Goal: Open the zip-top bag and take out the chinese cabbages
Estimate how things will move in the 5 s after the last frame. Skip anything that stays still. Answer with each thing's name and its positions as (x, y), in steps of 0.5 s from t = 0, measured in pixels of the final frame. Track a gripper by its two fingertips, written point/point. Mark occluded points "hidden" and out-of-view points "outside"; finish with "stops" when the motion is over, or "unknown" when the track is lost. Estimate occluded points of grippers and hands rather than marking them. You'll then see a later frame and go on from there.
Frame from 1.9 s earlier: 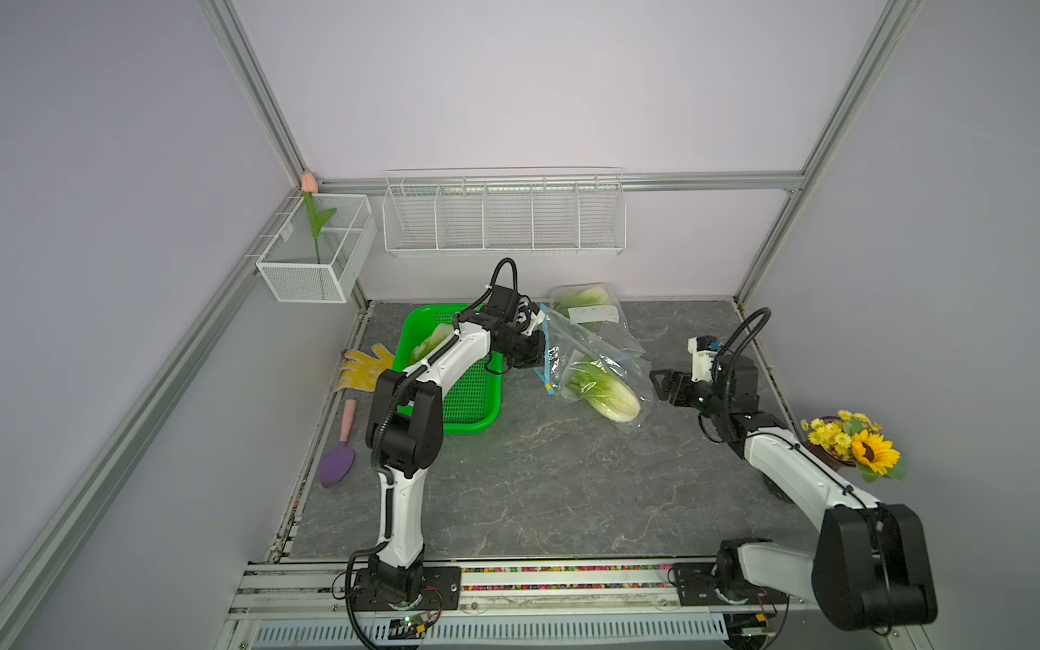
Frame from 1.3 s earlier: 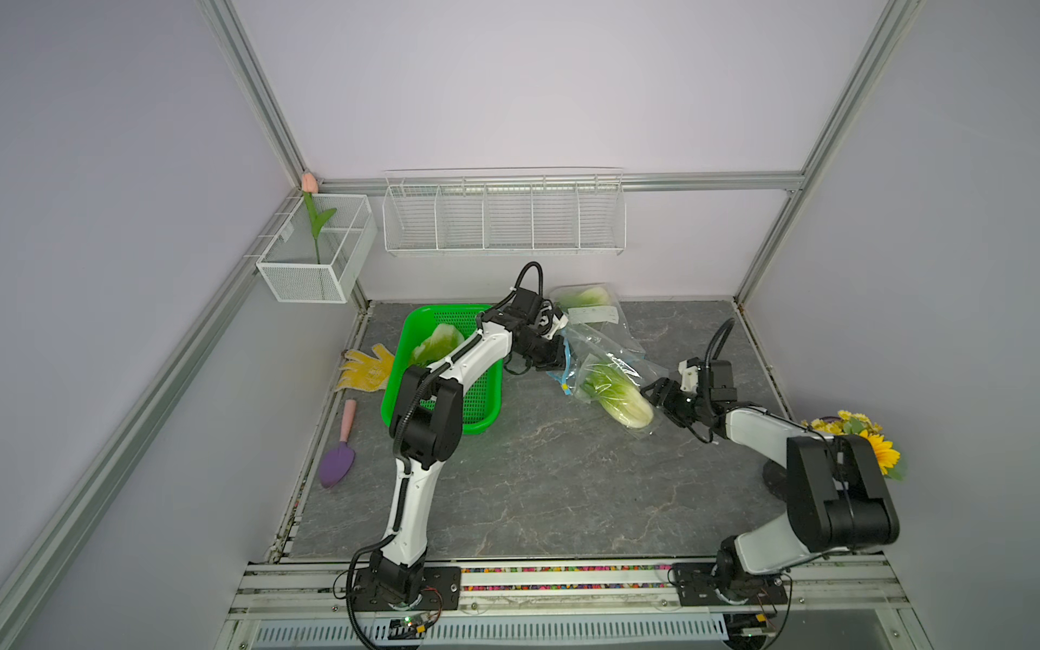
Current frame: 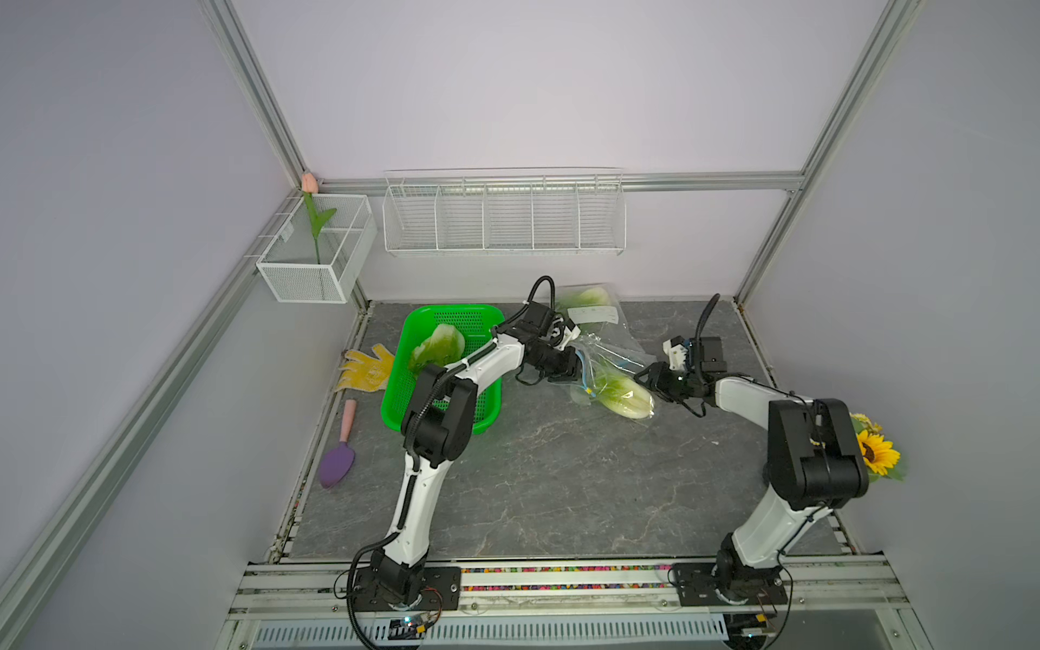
clear zip-top bag with blue seal: (616, 379) (615, 383) (614, 387) (618, 388) (614, 388) (613, 388) (615, 388) (615, 386) (601, 372) (599, 381) (599, 397)
chinese cabbage: (621, 395) (624, 399) (627, 403) (624, 405) (618, 403) (614, 401) (608, 398) (594, 392) (581, 367) (551, 348) (516, 333)
left gripper: (587, 366)/(582, 377) (598, 372)/(590, 384) (609, 379)/(598, 392) (601, 382)/(593, 393) (595, 382)/(588, 392) (591, 382)/(585, 392) (588, 379)/(582, 388) (578, 372)/(571, 381) (562, 351)/(558, 363) (537, 338)/(534, 352) (511, 327)/(507, 343)

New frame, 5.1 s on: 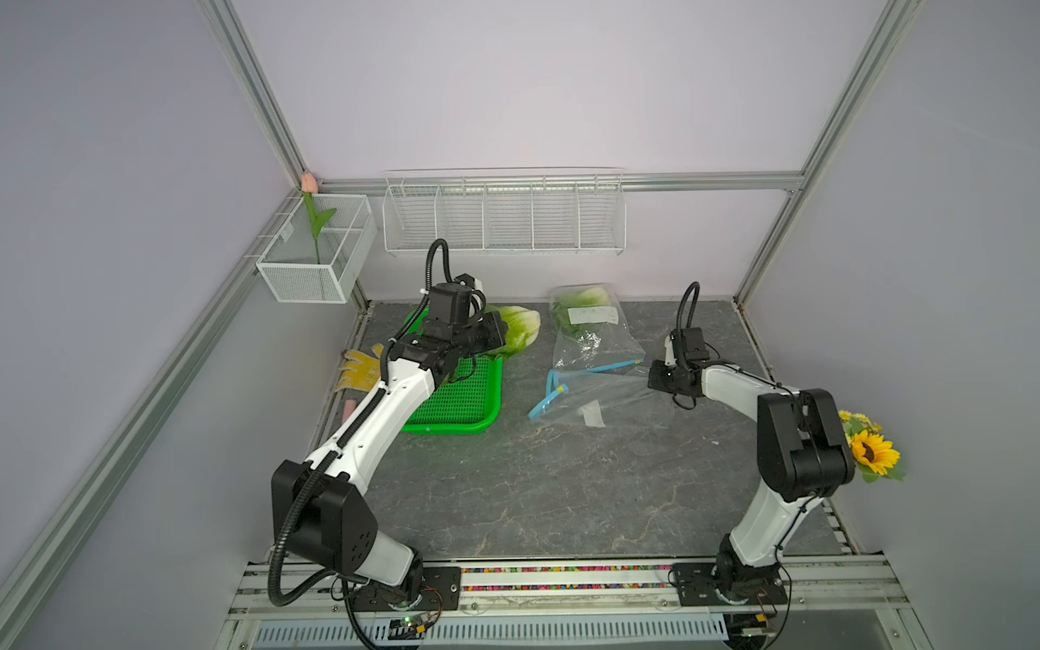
clear zip-top bag with blue seal: (600, 400) (600, 400) (601, 401) (601, 402) (601, 403) (602, 405) (604, 407) (636, 403) (640, 396) (649, 390) (663, 383)
chinese cabbage: (509, 330) (494, 339) (479, 349) stops
left gripper: (505, 325)/(502, 341) (497, 337)/(491, 352) (488, 349)/(479, 363) (485, 349)/(474, 364) (483, 339)/(469, 357) (480, 341)/(463, 357) (481, 349)/(465, 364) (490, 337)/(475, 354) (505, 329)/(505, 350) (504, 338)/(506, 358) (499, 349)/(499, 369)
right gripper: (648, 379)/(648, 385) (649, 379)/(649, 385) (650, 379)/(650, 385) (650, 379)/(650, 385) (650, 379)/(650, 385) (650, 382)/(650, 388) (651, 380)/(651, 387) (679, 366)/(679, 372) (670, 351)/(670, 364) (649, 366)/(652, 380) (627, 388)/(635, 401)

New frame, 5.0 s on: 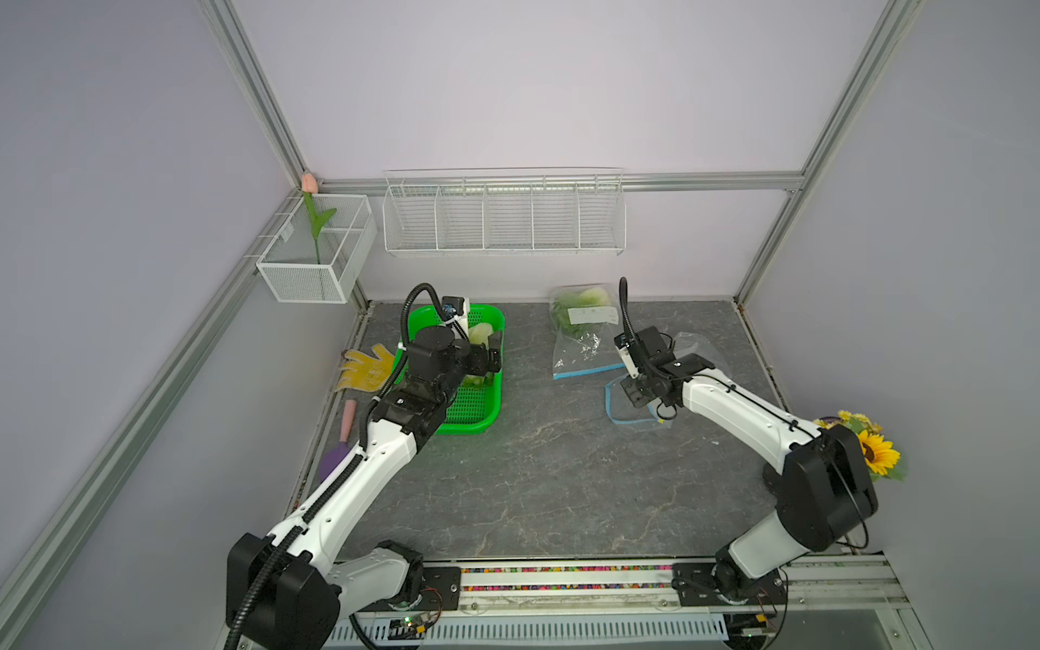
clear zip-top bag with blue seal: (663, 383) (675, 383) (687, 383) (692, 383) (691, 380) (687, 376) (680, 384) stops
chinese cabbage: (583, 309) (583, 309) (583, 309) (583, 309) (583, 310) (582, 312) (576, 323) (571, 332) (568, 337) stops
left gripper: (499, 349)/(499, 369) (532, 338)/(533, 356) (565, 326)/(567, 343) (576, 337)/(575, 350) (572, 347)/(570, 355) (569, 331)/(569, 338) (557, 335)/(557, 340) (547, 342)/(547, 347) stops
right gripper: (627, 388)/(635, 401) (632, 378)/(640, 396) (637, 368)/(645, 391) (640, 365)/(648, 390) (648, 363)/(655, 388) (665, 356)/(671, 379) (659, 346)/(668, 369) (651, 339)/(659, 358) (647, 339)/(652, 350) (637, 341)/(641, 348) (633, 344)/(634, 349)

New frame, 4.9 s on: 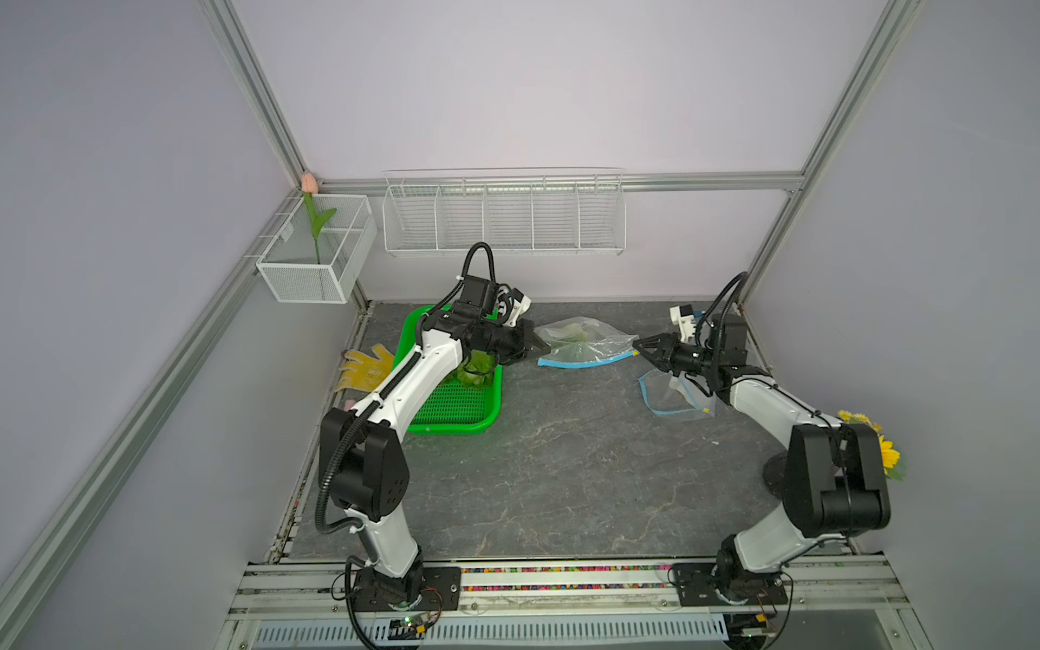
clear zip-top bag with blue seal: (583, 343) (580, 353) (587, 359) (596, 362) (593, 366) (587, 370) (583, 377) (583, 382) stops
chinese cabbage: (572, 341) (572, 346) hidden hidden hidden hidden (589, 397) (591, 405) stops
left gripper: (543, 344)/(543, 349) (554, 333)/(557, 349) (605, 364)/(595, 382) (634, 359)/(627, 372) (626, 356)/(621, 367) (609, 355)/(606, 362) (599, 354)/(597, 359) (601, 355)/(599, 360) (610, 358)/(608, 363) stops
right gripper: (632, 343)/(634, 348) (635, 348)/(637, 353) (642, 343)/(644, 348) (650, 340)/(653, 355) (659, 340)/(654, 361) (668, 340)/(652, 367) (652, 344)/(638, 372) (622, 353)/(618, 366) stops

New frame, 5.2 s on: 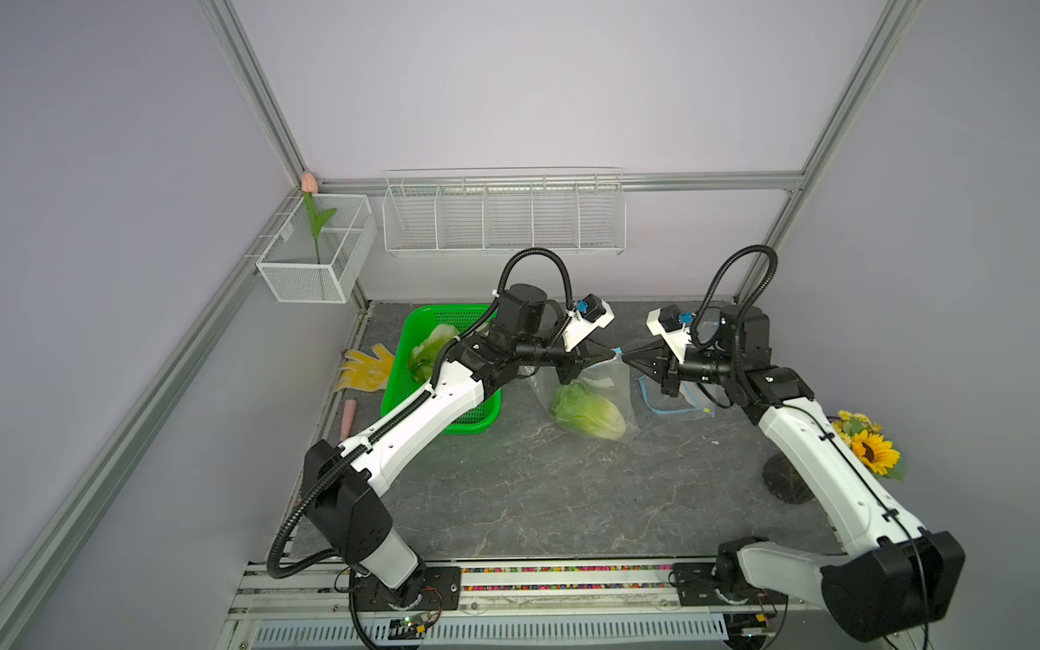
left gripper: (614, 353)/(614, 356) (613, 351)/(613, 354) (614, 351)/(614, 354) (613, 350)/(613, 354) (612, 350)/(612, 353) (611, 351)/(611, 354) (610, 348)/(610, 352) (609, 350)/(609, 354) (599, 352)/(599, 355) stops
right gripper: (622, 354)/(622, 359) (624, 343)/(619, 364) (616, 357)/(616, 361) (617, 350)/(615, 358) (617, 343)/(613, 355) (614, 344)/(613, 352) (611, 344)/(611, 348) (617, 342)/(617, 346) (621, 335)/(614, 351) (612, 334)/(602, 356) (603, 342)/(598, 351)

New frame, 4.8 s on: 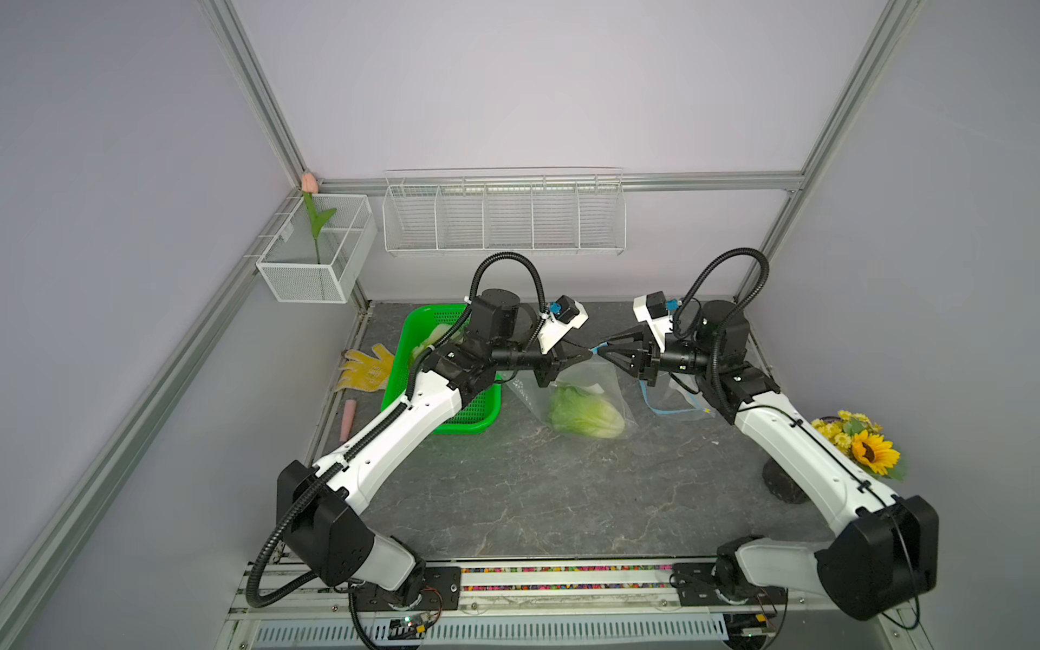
left gripper: (591, 353)/(591, 356) (591, 353)/(591, 356) (581, 354)/(581, 357) (567, 356)/(567, 359) (549, 364)/(549, 367) (549, 364)/(549, 367) (551, 363)/(551, 366) (544, 365)/(544, 369) (536, 369)/(536, 374) stops
right gripper: (605, 341)/(596, 353) (601, 343)/(601, 348) (623, 332)/(623, 337) (643, 319)/(643, 325) (654, 298)/(644, 313) (621, 318)/(604, 345) (601, 335)/(598, 344) (610, 322)/(605, 329) (625, 302)/(614, 313) (630, 290)/(616, 304) (595, 312)/(591, 318)

